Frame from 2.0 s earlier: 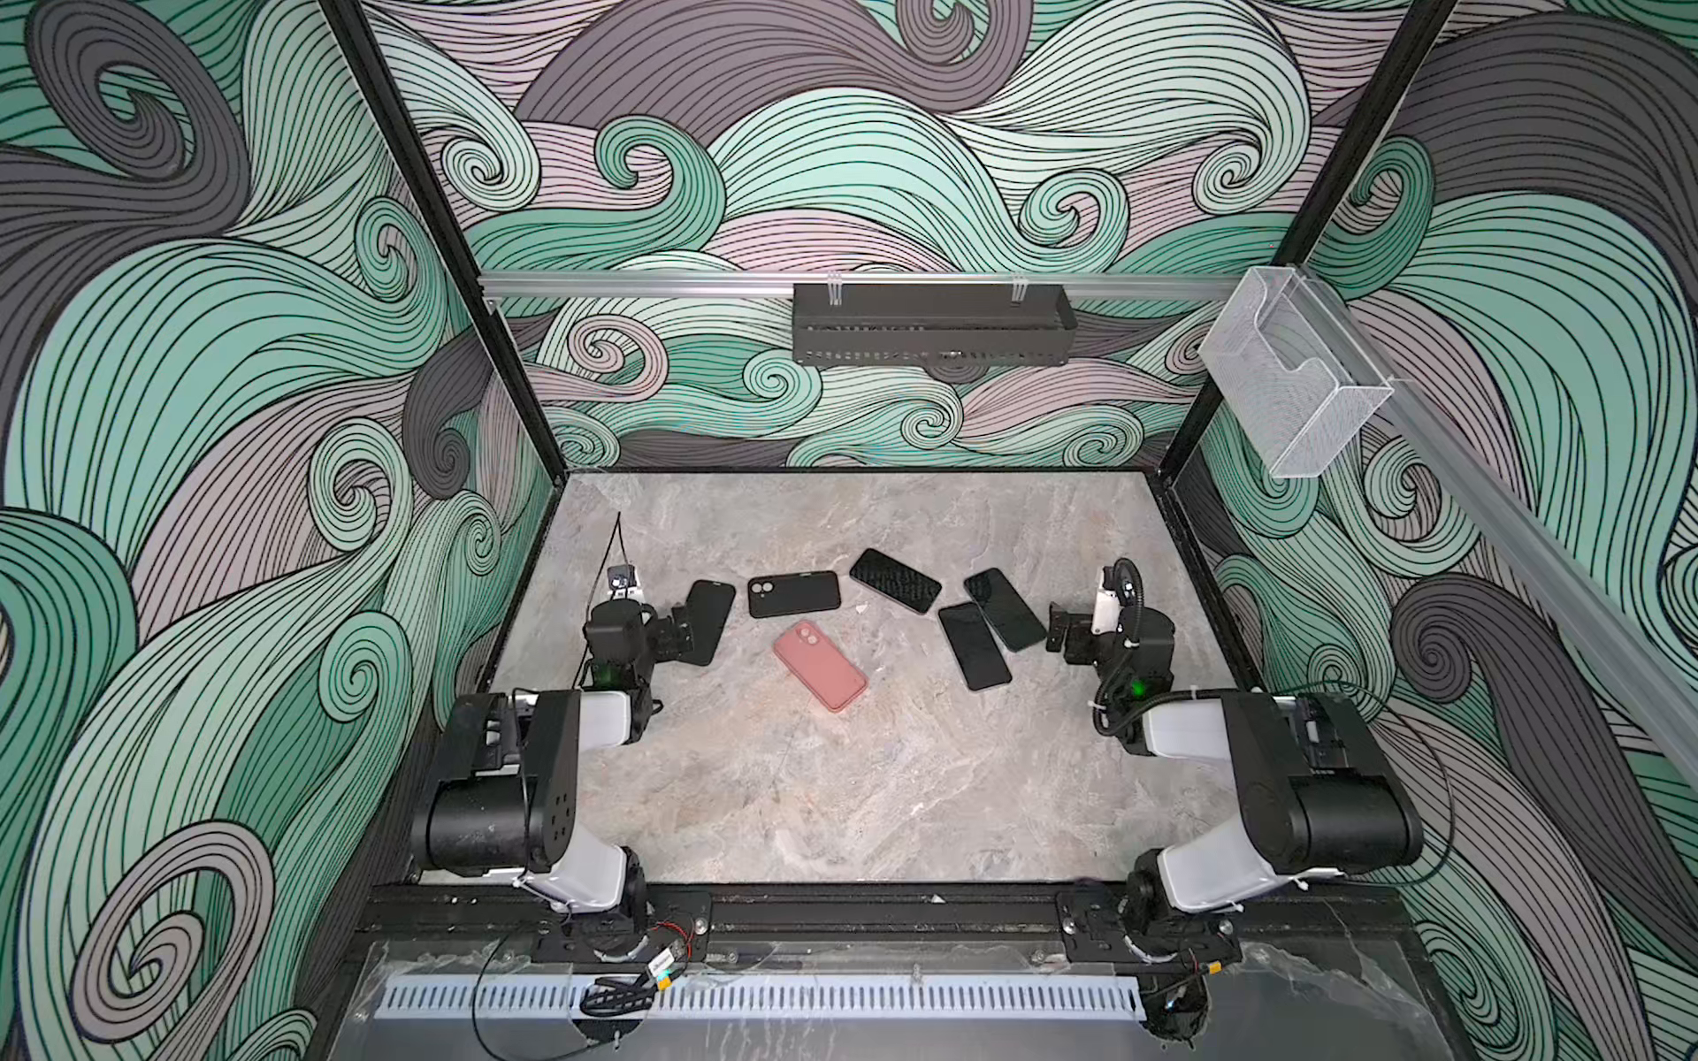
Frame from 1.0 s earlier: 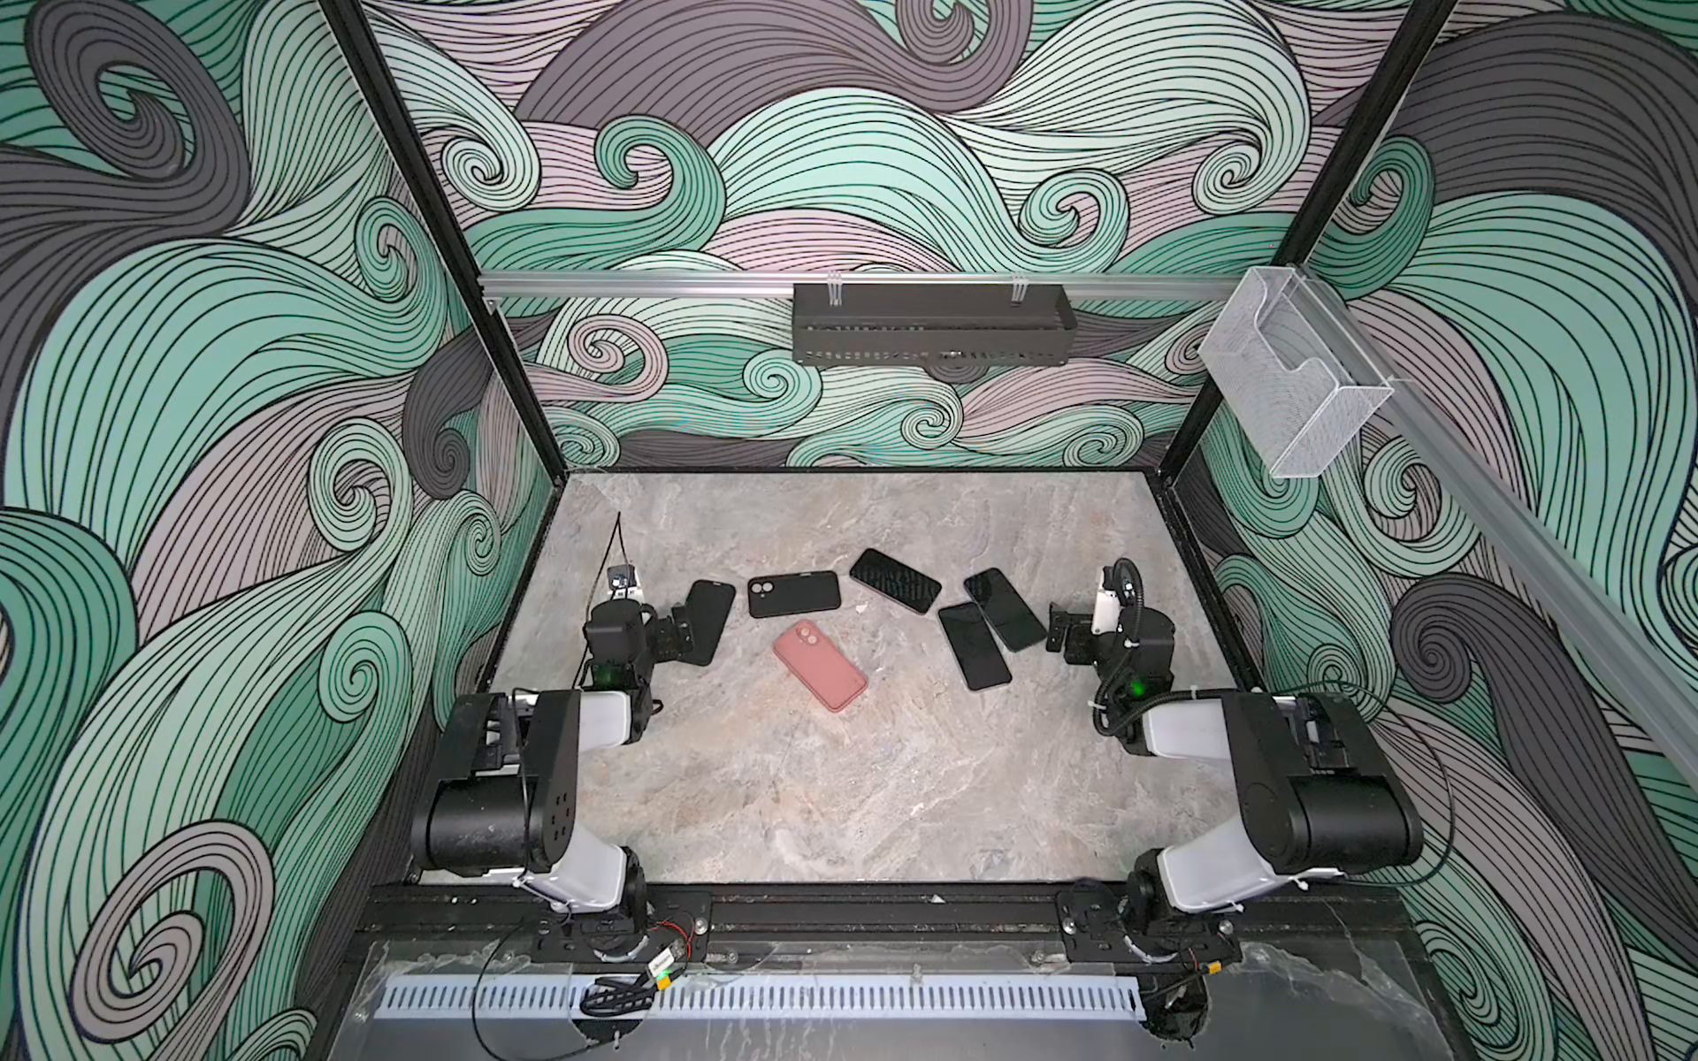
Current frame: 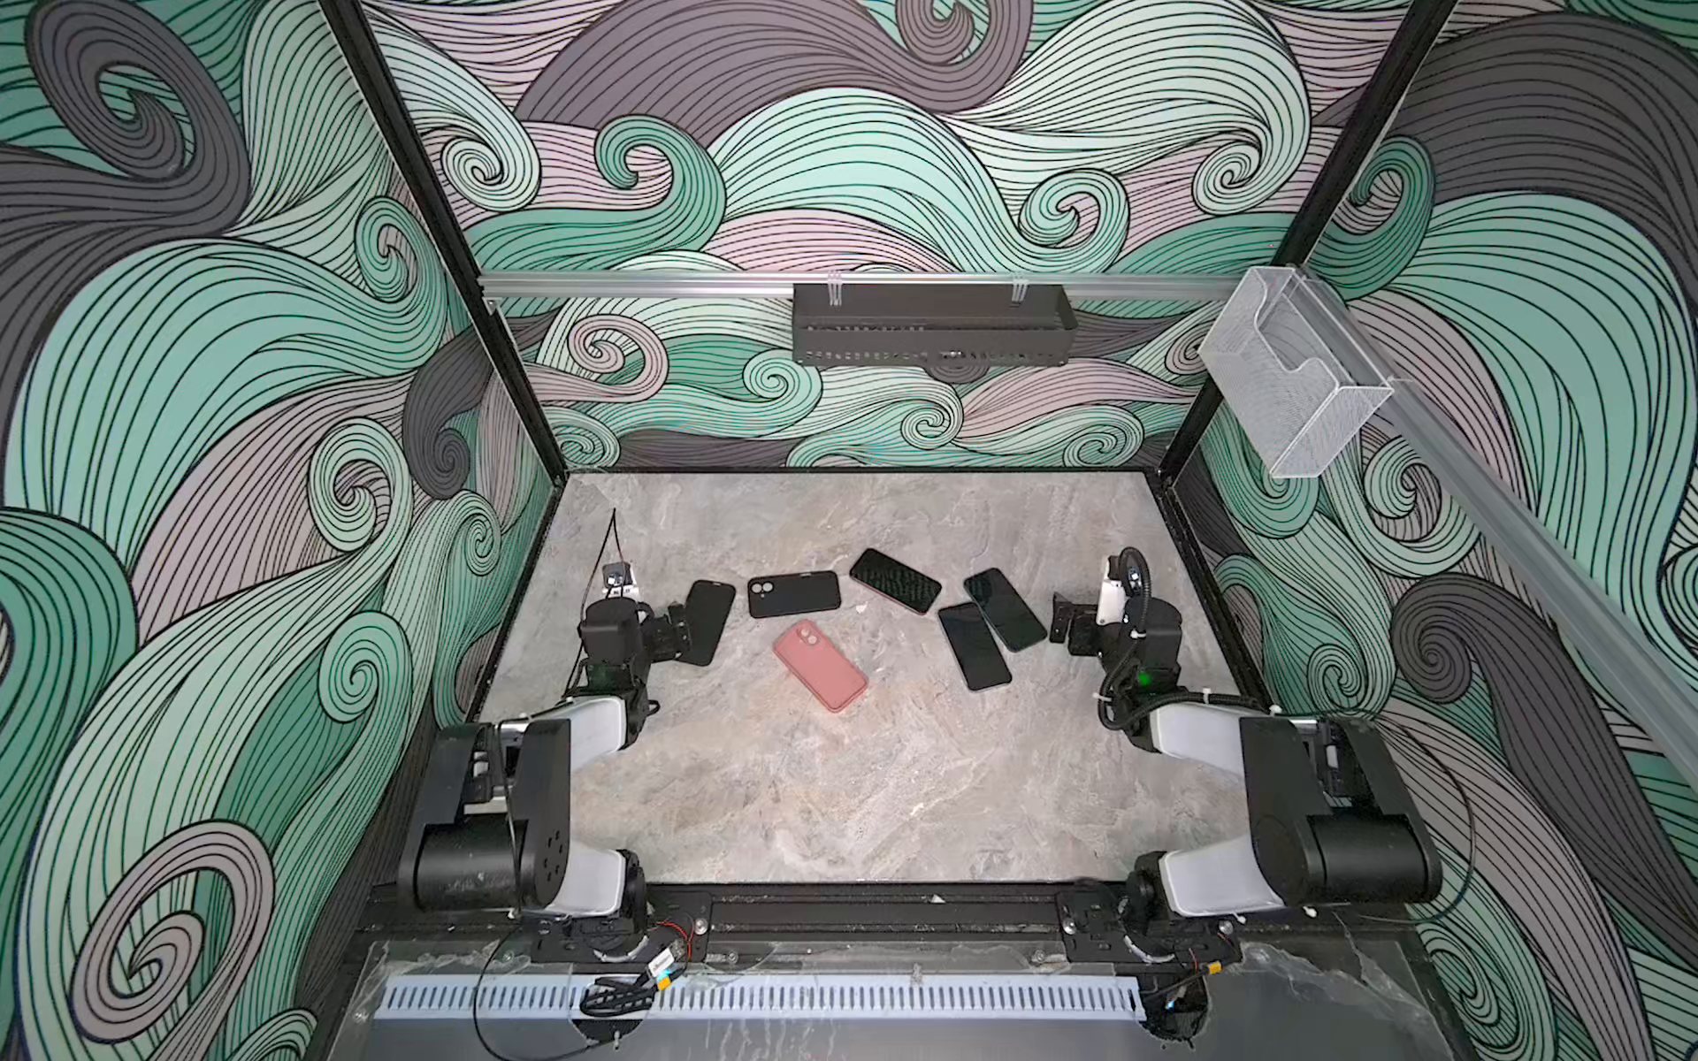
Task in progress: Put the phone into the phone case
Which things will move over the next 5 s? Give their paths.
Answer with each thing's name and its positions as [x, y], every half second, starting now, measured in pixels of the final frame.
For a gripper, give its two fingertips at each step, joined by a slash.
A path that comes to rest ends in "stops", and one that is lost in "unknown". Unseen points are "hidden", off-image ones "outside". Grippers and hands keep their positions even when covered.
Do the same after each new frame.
robot's left gripper: [611, 617]/[673, 606] [597, 606]/[664, 588] [649, 580]/[715, 574] [715, 606]/[765, 609] [753, 610]/[787, 614] [775, 628]/[799, 633] [781, 627]/[797, 631] [781, 633]/[791, 636] [783, 638]/[788, 639] [787, 642]/[789, 642] [797, 662]/[798, 662]
robot's right gripper: [1057, 596]/[1120, 598] [1068, 583]/[1134, 589] [1053, 599]/[1119, 605] [1039, 619]/[1104, 624] stops

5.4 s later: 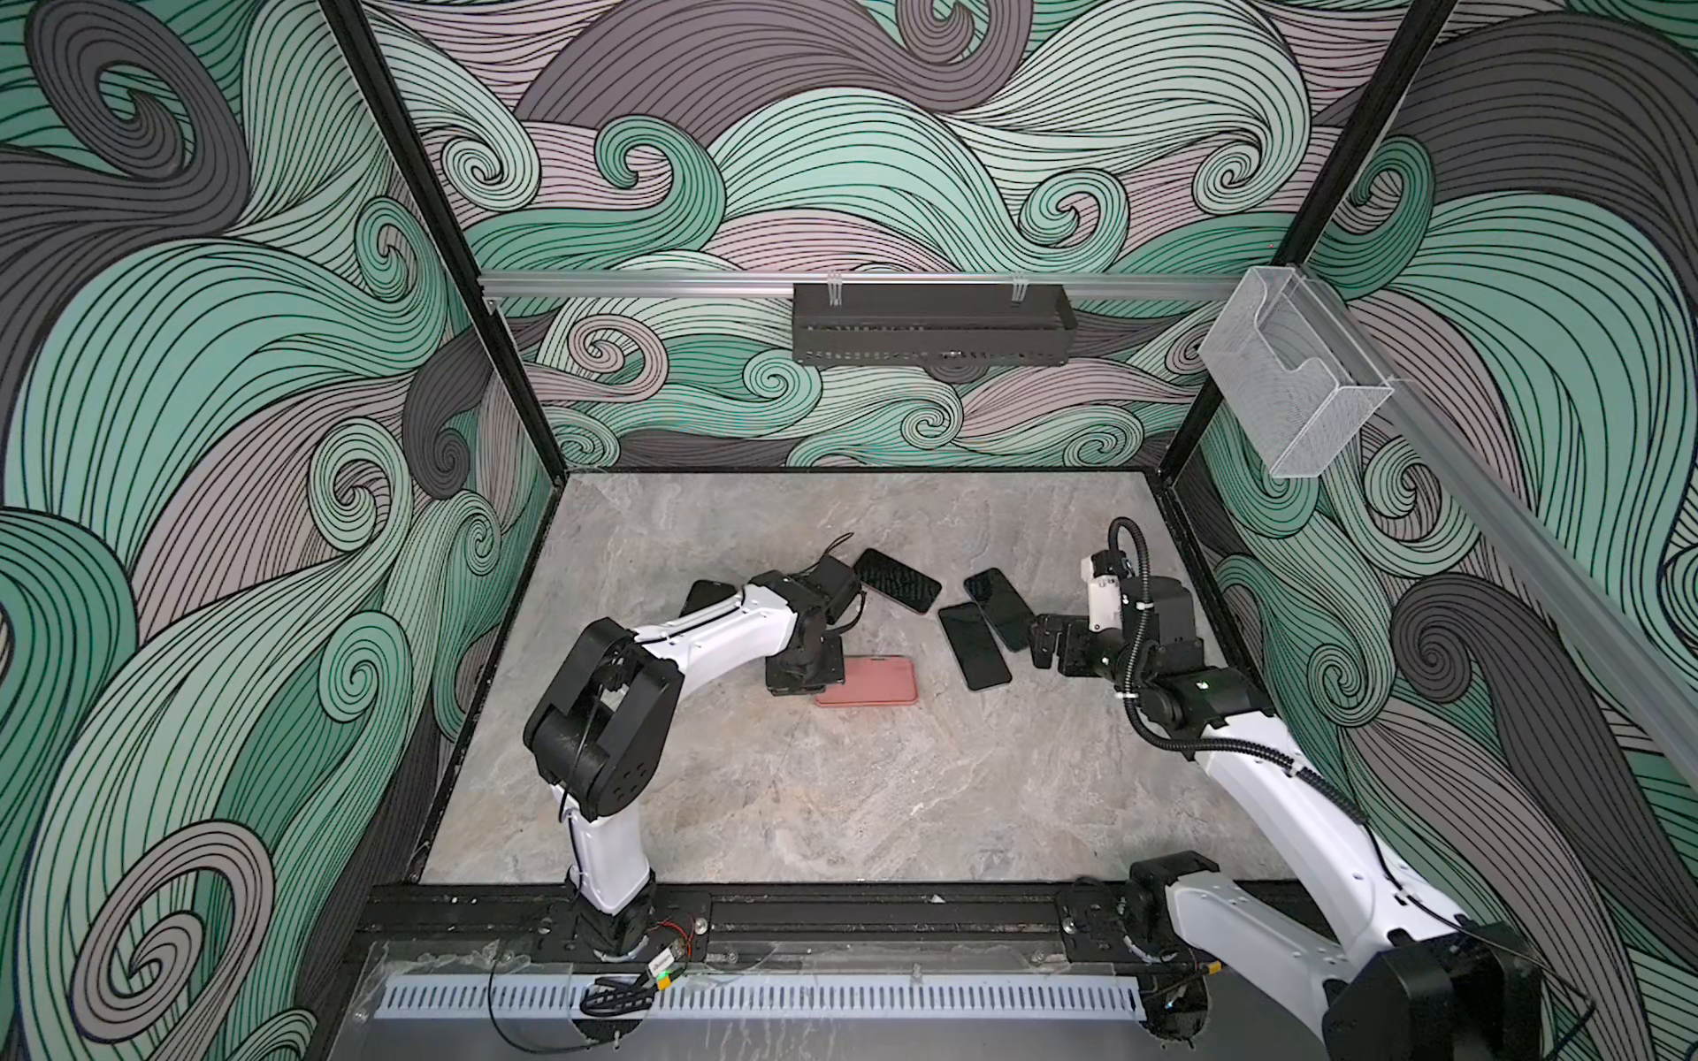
robot's left gripper: [812, 688]/[813, 688] [808, 690]/[810, 690] [807, 694]/[809, 694] [792, 688]/[821, 688] [763, 640]/[824, 644] [716, 645]/[786, 648] [692, 640]/[764, 639] [684, 638]/[756, 635] [689, 641]/[760, 637] [714, 636]/[778, 629] [769, 628]/[822, 620]
robot's right gripper: [1025, 626]/[1087, 628] [1023, 628]/[1085, 631] [1022, 630]/[1084, 633] [1015, 630]/[1076, 632] [983, 639]/[1042, 631] [961, 662]/[1017, 651] [956, 667]/[1008, 656] [950, 661]/[996, 650] [955, 657]/[994, 647] [954, 662]/[993, 651] [926, 640]/[963, 624]

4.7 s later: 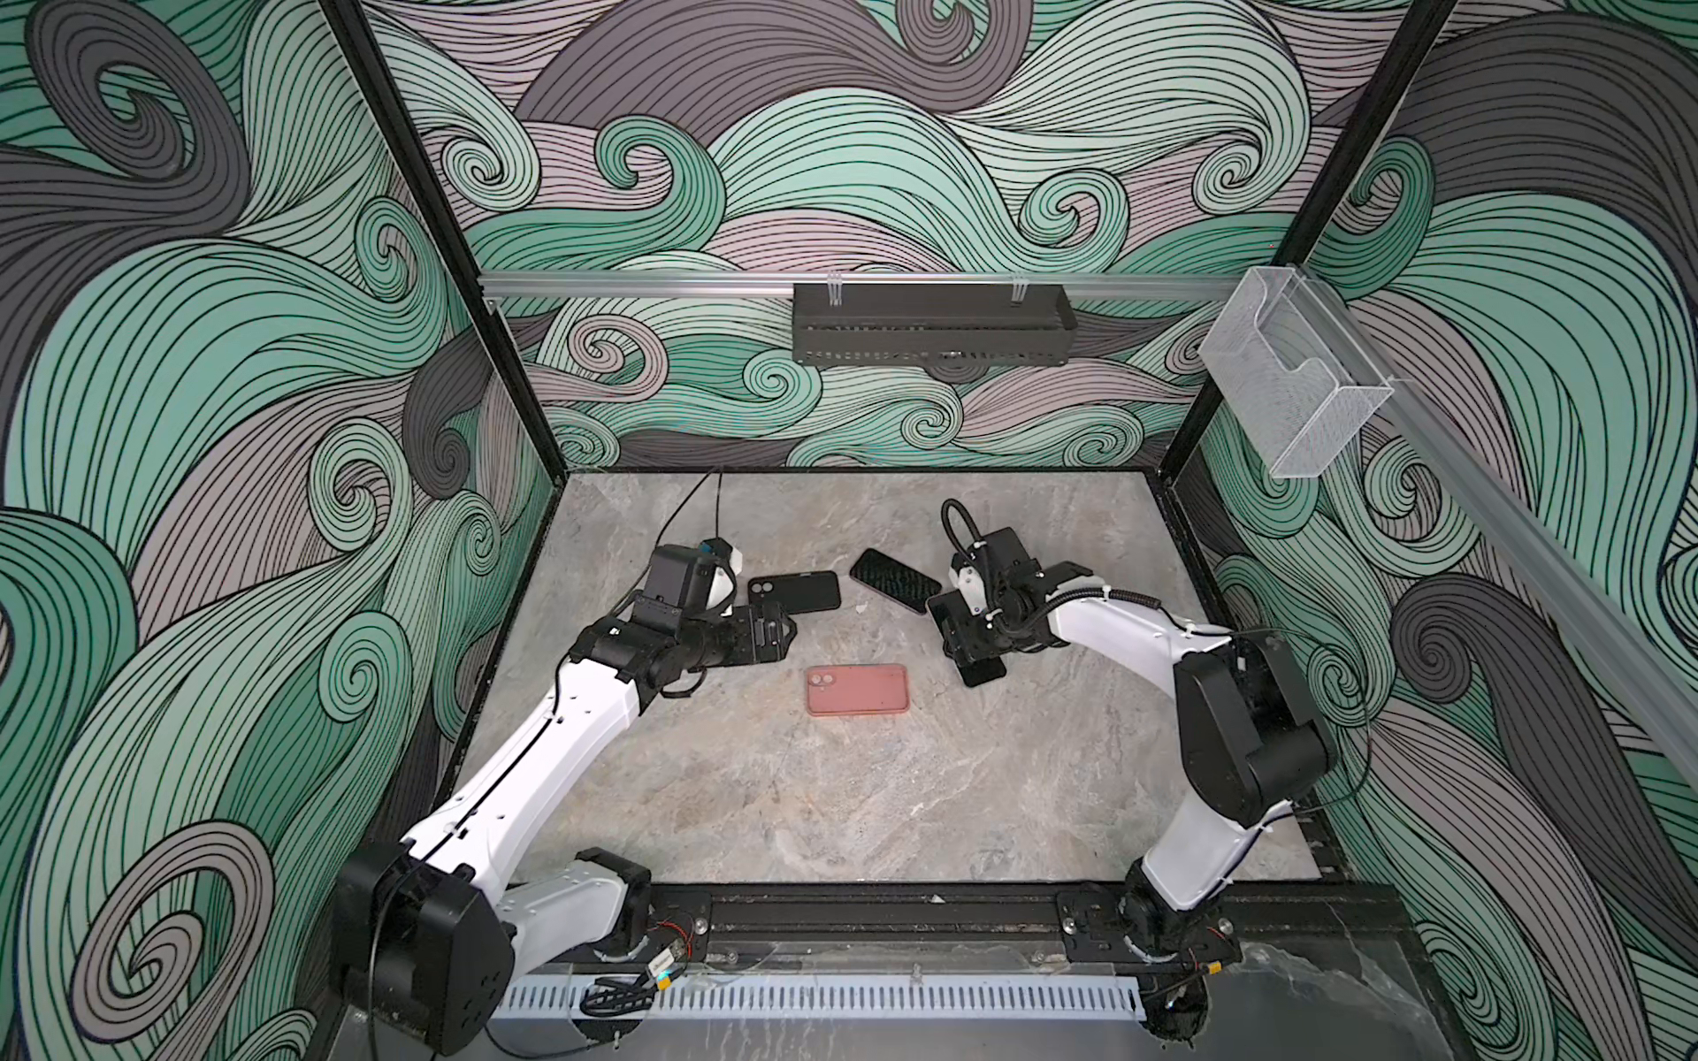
black smartphone: [966, 639] [928, 636] [891, 632] [881, 631] [879, 628] [876, 619] [862, 588] [850, 538] [844, 516] stops
robot's left gripper: [735, 637]/[795, 629] [794, 616]/[837, 606] [829, 611]/[851, 600] [840, 610]/[850, 603] [843, 607]/[846, 605] [841, 600]/[844, 598] [821, 568]/[823, 566] [799, 536]/[800, 534] [793, 515]/[794, 513] stops
robot's right gripper: [948, 651]/[987, 639] [907, 641]/[943, 619] [880, 656]/[912, 628] [870, 662]/[901, 630] [870, 658]/[902, 625] [869, 657]/[911, 614] [906, 607]/[948, 593] [906, 554]/[926, 562] [903, 535]/[913, 546] [895, 525]/[898, 533] [893, 518]/[893, 523]

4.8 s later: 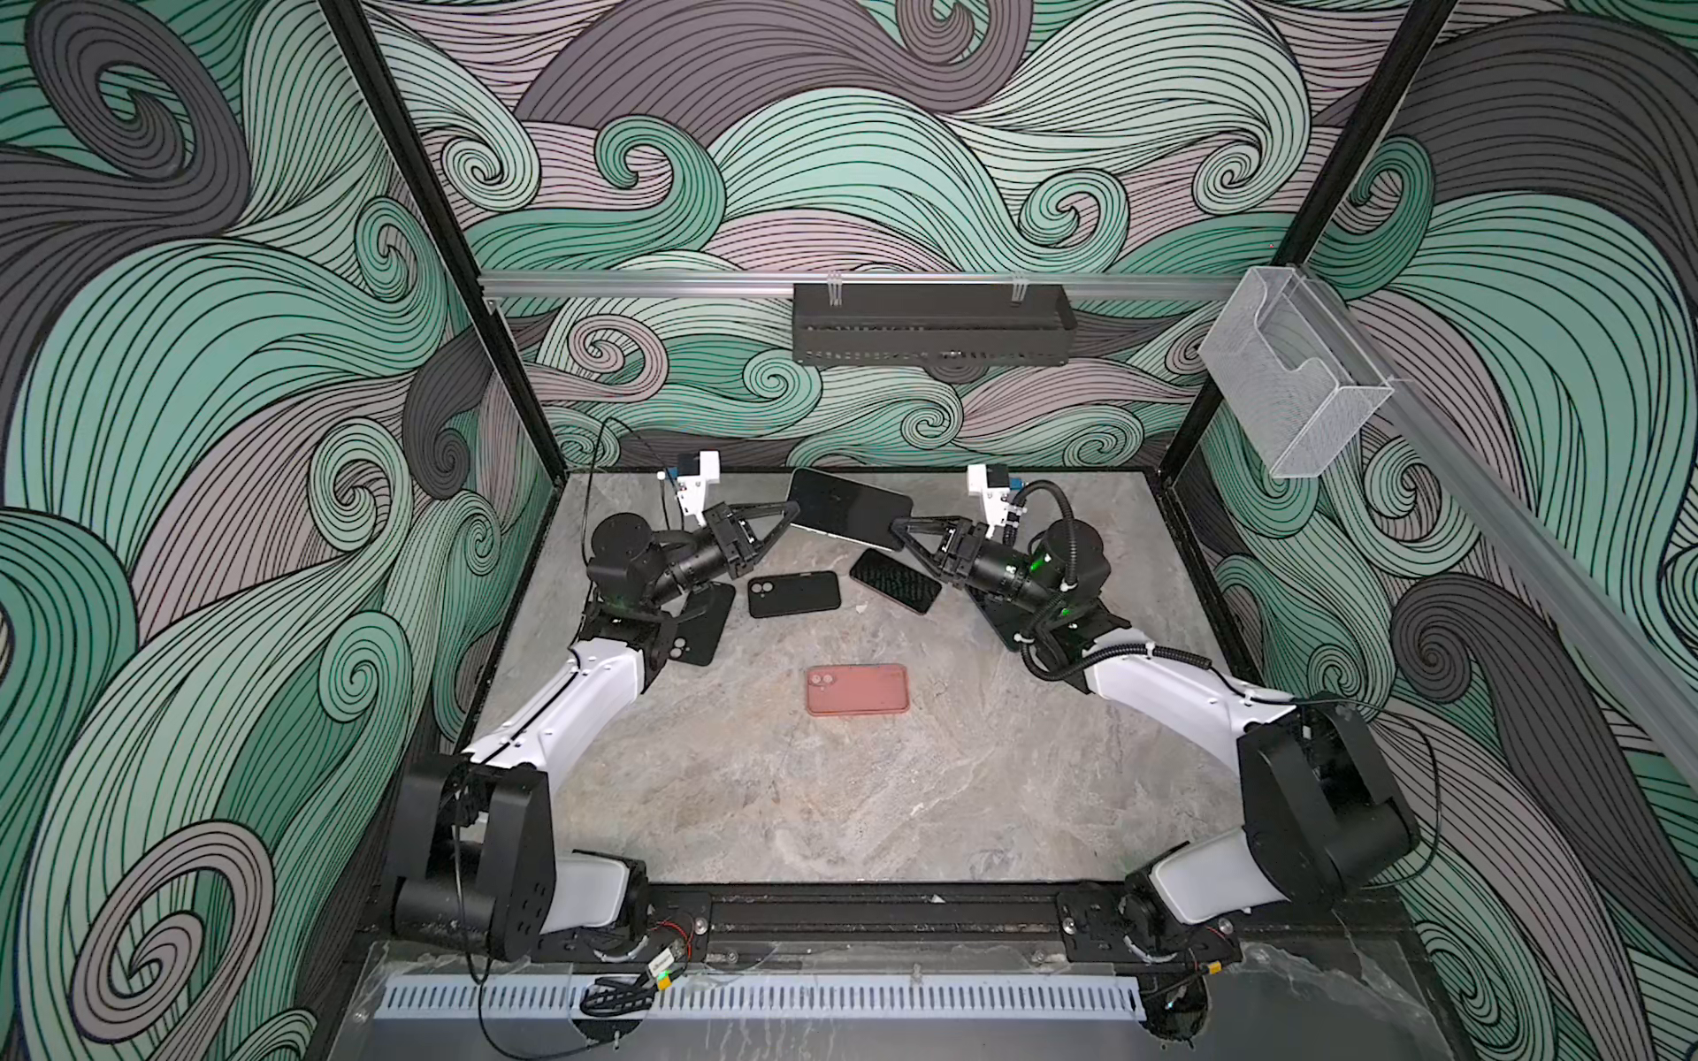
black smartphone: [849, 509] [852, 509] [860, 522] [877, 538] [907, 587] [912, 634] [892, 650] [873, 666] [857, 668] stops
robot's left gripper: [795, 509]/[795, 507] [797, 510]/[797, 508] [794, 532]/[800, 516] [766, 588]/[795, 566] [743, 631]/[783, 610] [755, 688]/[800, 673] [775, 698]/[812, 687] [795, 697]/[821, 690] stops
robot's right gripper: [895, 521]/[895, 527] [890, 516]/[890, 518] [891, 517]/[891, 519] [914, 535]/[915, 537] [938, 585]/[940, 586] [942, 633]/[945, 635] [920, 647]/[923, 648] [896, 655]/[899, 657] [883, 657]/[886, 659] stops

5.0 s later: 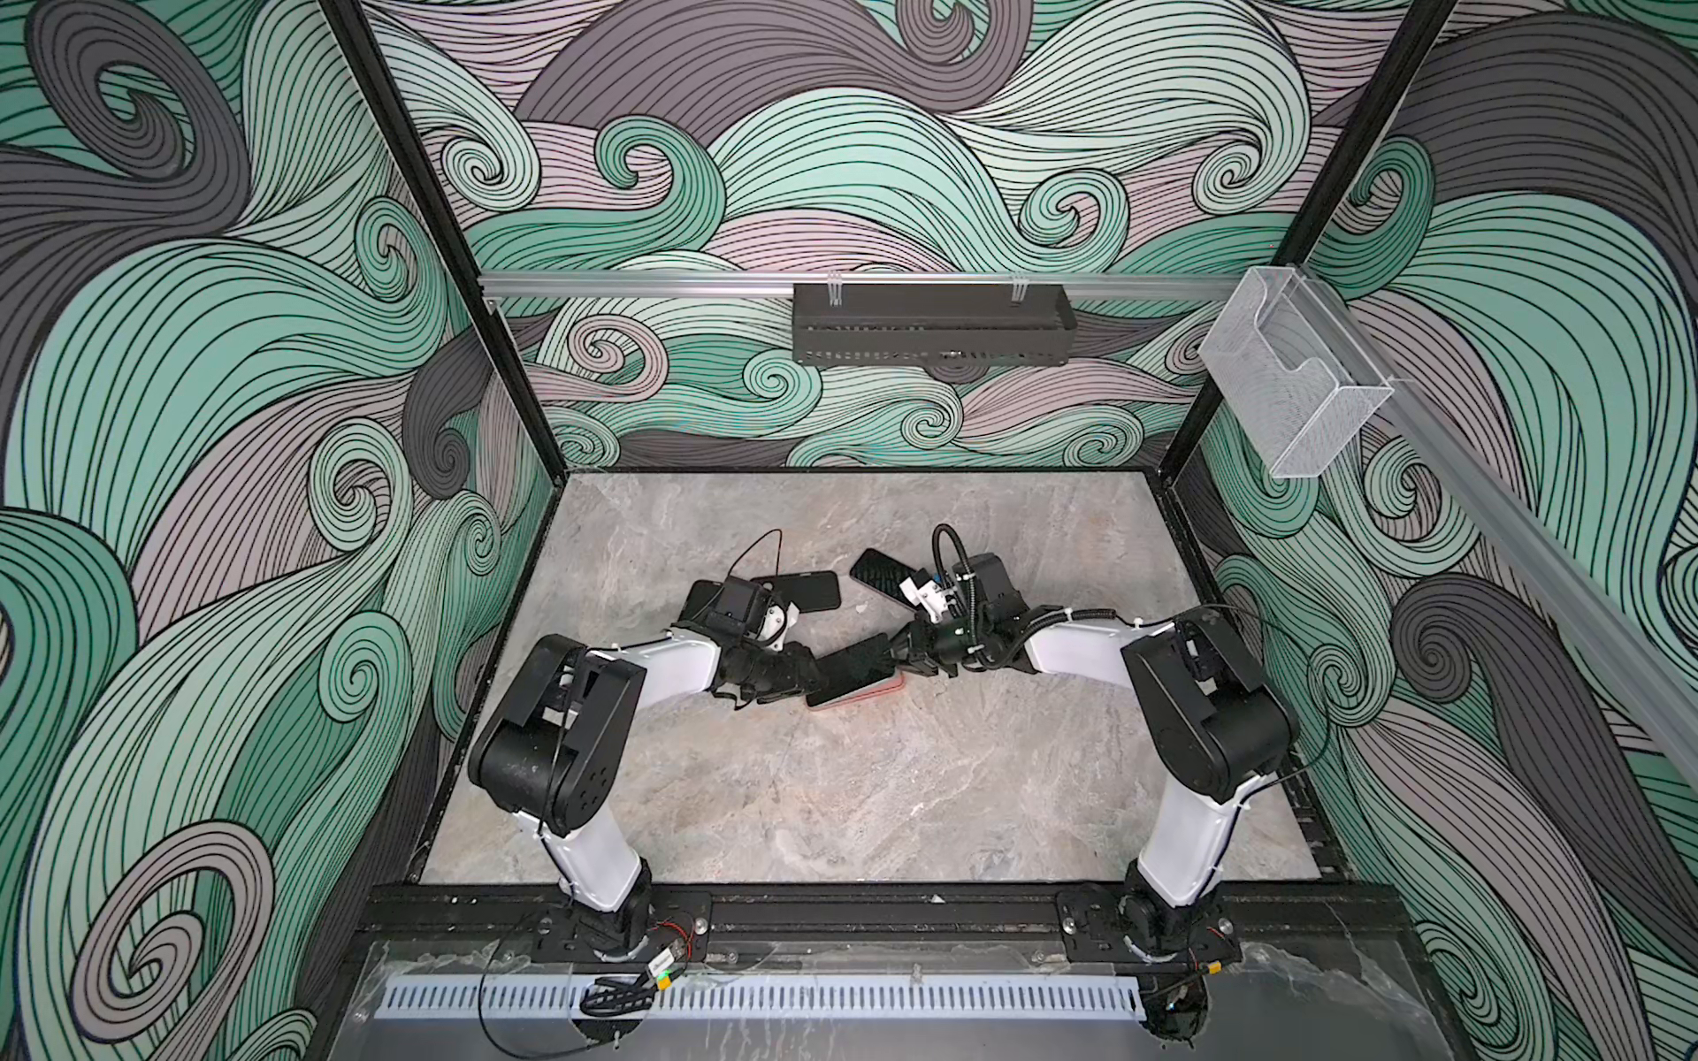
black smartphone: [852, 668] [859, 676] [868, 682] [883, 684] stops
robot's right gripper: [874, 660]/[877, 661] [885, 673]/[896, 677] [894, 683]/[913, 686] [904, 687]/[931, 688] [914, 690]/[941, 690] [929, 694]/[941, 694] [931, 701]/[942, 700] stops

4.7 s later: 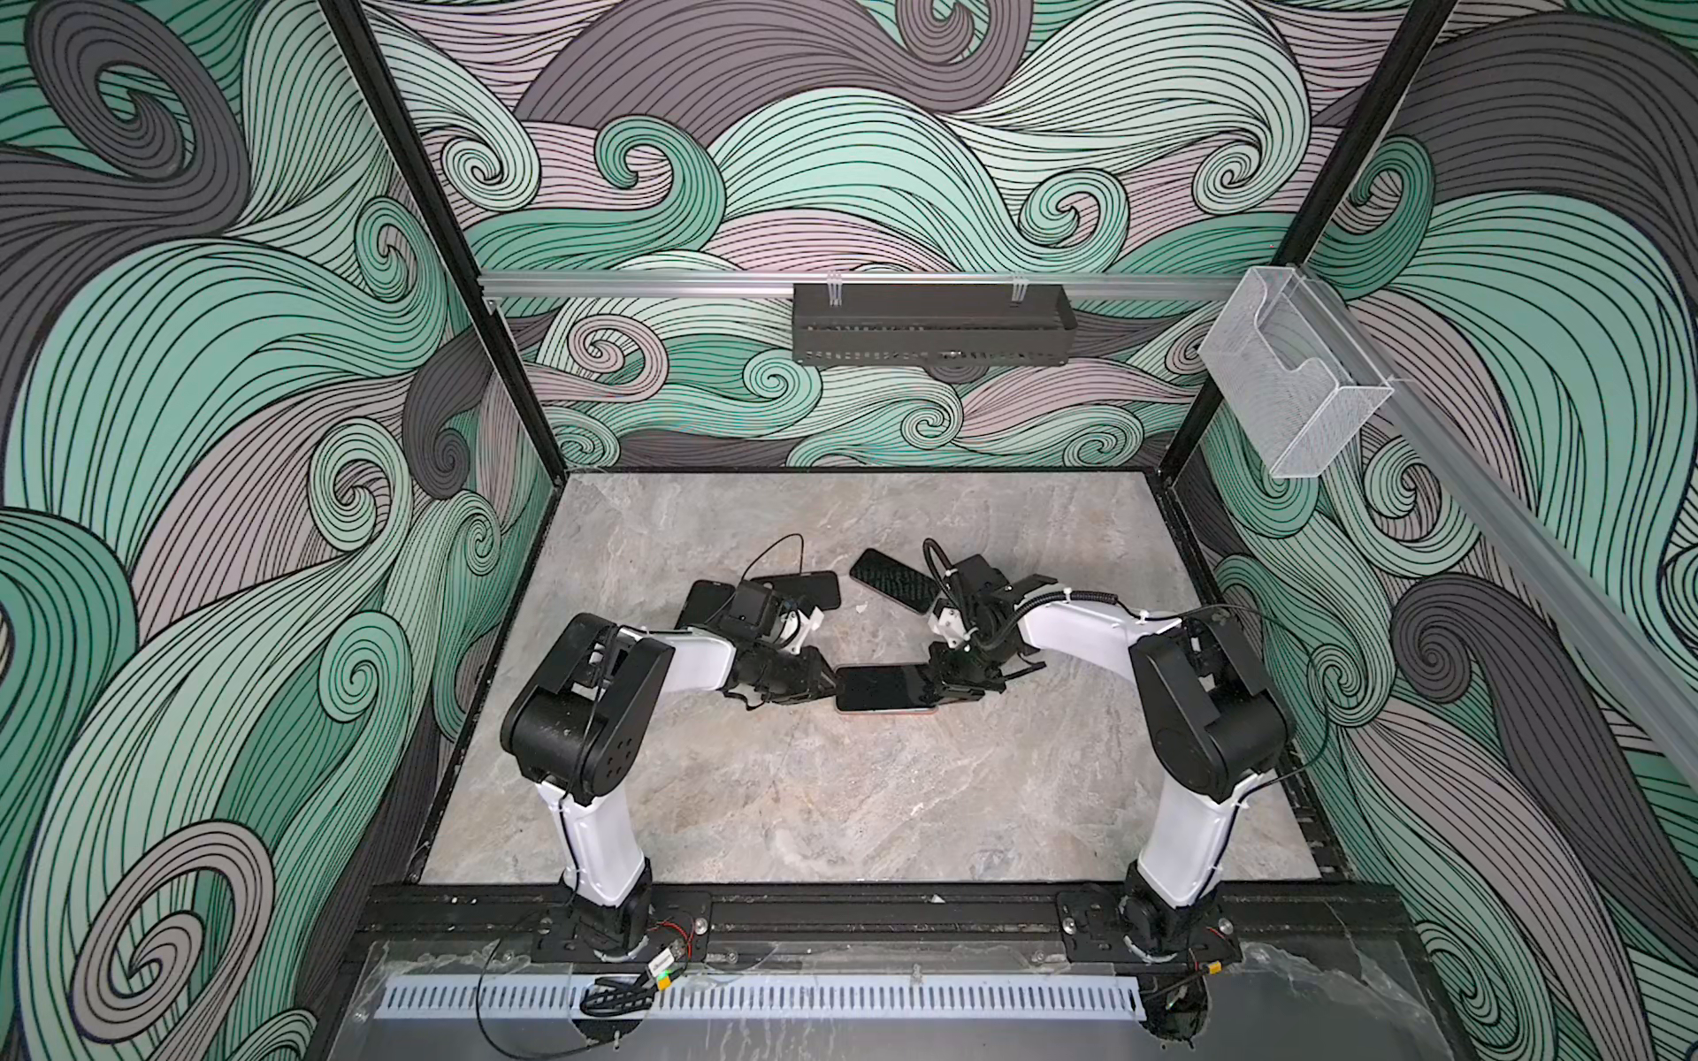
robot's left gripper: [835, 694]/[845, 692] [834, 693]/[845, 691] [834, 693]/[845, 690] [826, 685]/[846, 680] [825, 677]/[841, 674] [834, 679]/[841, 677] [835, 679]/[842, 677] [835, 678]/[842, 676] [833, 678]/[841, 676] [809, 689]/[830, 684] [750, 688]/[802, 672]
robot's right gripper: [931, 707]/[936, 708] [932, 709]/[938, 709] [928, 706]/[939, 705] [927, 685]/[945, 683] [931, 668]/[942, 668] [927, 673]/[934, 673] [929, 675]/[935, 675] [929, 681]/[935, 680] [928, 682]/[940, 679] [915, 696]/[949, 679] [902, 695]/[933, 649]

